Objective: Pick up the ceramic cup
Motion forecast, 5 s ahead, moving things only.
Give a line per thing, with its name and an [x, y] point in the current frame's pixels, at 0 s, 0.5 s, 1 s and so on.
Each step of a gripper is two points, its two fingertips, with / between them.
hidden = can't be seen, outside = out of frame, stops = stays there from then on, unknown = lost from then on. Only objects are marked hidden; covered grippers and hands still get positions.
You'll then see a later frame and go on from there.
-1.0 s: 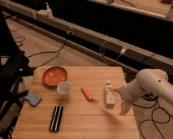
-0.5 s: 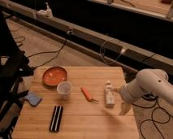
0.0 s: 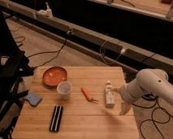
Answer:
robot's right gripper: [121, 113]/[112, 92] [121, 113]/[112, 92] [121, 114]/[112, 92] [118, 110]/[110, 88] [98, 104]/[87, 85] [84, 103]/[70, 86] [83, 105]/[68, 89] [79, 102]/[65, 89] [76, 100]/[64, 88] [71, 97]/[65, 91] [67, 91]/[66, 90]

